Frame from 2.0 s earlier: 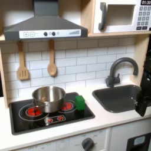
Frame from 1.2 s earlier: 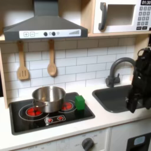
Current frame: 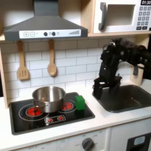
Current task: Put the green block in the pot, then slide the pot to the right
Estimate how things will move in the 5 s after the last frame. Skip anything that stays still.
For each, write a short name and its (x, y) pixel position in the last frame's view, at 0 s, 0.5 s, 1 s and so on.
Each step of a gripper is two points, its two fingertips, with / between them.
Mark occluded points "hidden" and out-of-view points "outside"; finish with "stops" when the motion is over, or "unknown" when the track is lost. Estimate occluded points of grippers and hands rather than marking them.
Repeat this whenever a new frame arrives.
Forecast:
gripper: (98, 98)/(110, 96) (88, 94)/(100, 91) (80, 91)/(91, 89) (76, 91)/(87, 90) (74, 96)/(85, 94) (73, 99)/(84, 97) (72, 103)/(83, 101) (72, 105)/(83, 103) (73, 107)/(84, 105) (74, 107)/(83, 106) (76, 107)/(82, 106)

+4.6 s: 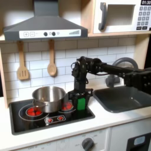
green block: (81, 103) (80, 100) (80, 97) (75, 90) (66, 82) (60, 83) (54, 89) (49, 95) (44, 101) (44, 101) (46, 101)
gripper: (75, 107)/(82, 106) (76, 107)/(82, 106) (75, 100)/(81, 99) (70, 92)/(76, 91) (60, 85)/(66, 84) (53, 83)/(59, 83) (47, 86)/(53, 85) (43, 86)/(54, 85) (42, 88)/(54, 87) (44, 94)/(56, 93) (48, 99)/(59, 98)

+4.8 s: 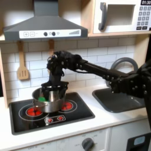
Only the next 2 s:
green block: (44, 101) (50, 101) (55, 102) (61, 102) (66, 103)
silver metal pot: (49, 99) (54, 100) (60, 101) (67, 101) (71, 102)
gripper: (46, 98)/(58, 97) (51, 100)/(63, 98) (58, 99)/(69, 97) (66, 98)/(78, 97) (72, 99)/(84, 98)

